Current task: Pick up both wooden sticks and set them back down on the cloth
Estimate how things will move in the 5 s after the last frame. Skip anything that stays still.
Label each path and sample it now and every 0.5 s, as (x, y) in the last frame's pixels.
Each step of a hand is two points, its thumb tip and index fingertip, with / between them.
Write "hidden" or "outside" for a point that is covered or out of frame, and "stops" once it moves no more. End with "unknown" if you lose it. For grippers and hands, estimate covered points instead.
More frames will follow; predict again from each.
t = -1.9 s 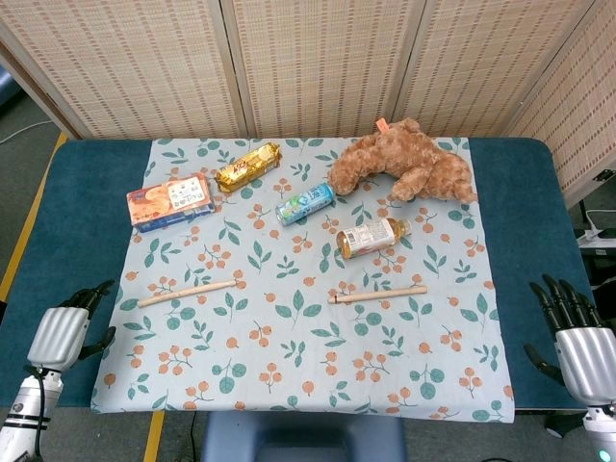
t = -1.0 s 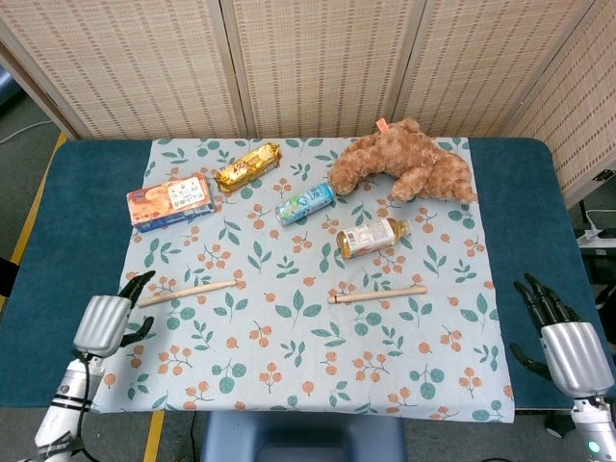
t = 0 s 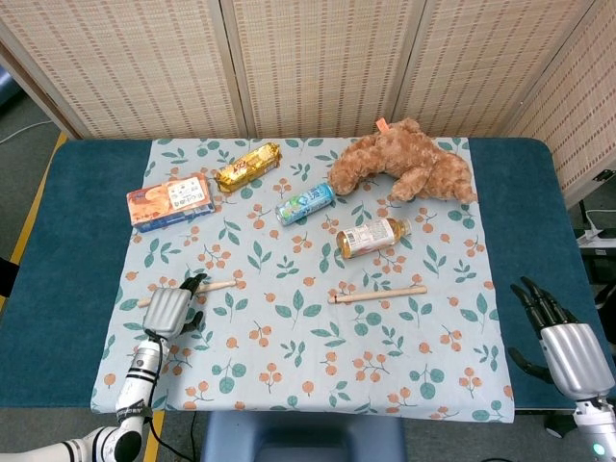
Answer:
wooden drumstick: (187, 294) (187, 298) (180, 296) (176, 296) (171, 288) (166, 284) (160, 284) (157, 284) (156, 284) (155, 281) (159, 240)
wooden drumstick: (378, 295) (378, 295) (378, 295) (378, 295) (378, 295) (378, 295) (378, 295) (378, 295) (382, 293) (399, 282) (395, 273)
left robot hand: (201, 312)/(205, 275) (192, 303)/(194, 282) (181, 302)/(181, 283) (176, 302)/(174, 284) (172, 295)/(169, 278) (167, 290)/(164, 275) (163, 288)/(159, 273) (161, 287)/(157, 272) (160, 287)/(156, 272) (159, 284)/(155, 269) (162, 244)/(157, 230)
right robot hand: (509, 348)/(511, 285) (509, 346)/(512, 283) (507, 350)/(508, 286) (506, 349)/(505, 286) (477, 324)/(474, 290) (424, 307)/(420, 285) (398, 302)/(395, 287) (391, 298)/(390, 286) (395, 295)/(394, 284) (412, 288)/(412, 276) (411, 280)/(412, 268)

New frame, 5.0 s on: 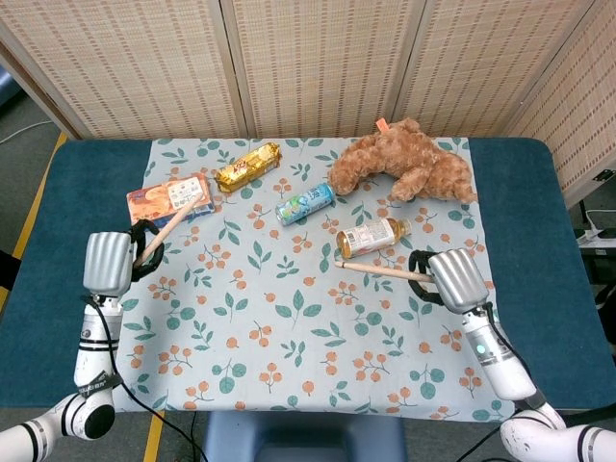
wooden drumstick: (159, 240) (197, 230) (215, 226) (223, 234) (227, 240) (242, 253) (246, 259) (237, 254) (191, 282) (182, 300) (199, 315)
wooden drumstick: (395, 273) (367, 246) (344, 232) (339, 230) (338, 229) (333, 230) (324, 237) (334, 236) (387, 261) (432, 273) (440, 283)
left robot hand: (162, 244)/(157, 230) (200, 236)/(195, 220) (219, 232)/(213, 217) (226, 240)/(218, 226) (230, 246)/(223, 233) (243, 260)/(236, 245) (246, 265)/(240, 251) (234, 262)/(230, 246) (187, 288)/(184, 274) (175, 306)/(173, 292) (189, 317)/(189, 286)
right robot hand: (411, 280)/(412, 268) (390, 256)/(393, 242) (363, 243)/(365, 229) (355, 240)/(358, 227) (354, 240)/(357, 226) (348, 241)/(351, 227) (340, 246)/(343, 233) (349, 245)/(352, 231) (404, 270)/(406, 257) (434, 285)/(431, 272) (443, 289)/(437, 266)

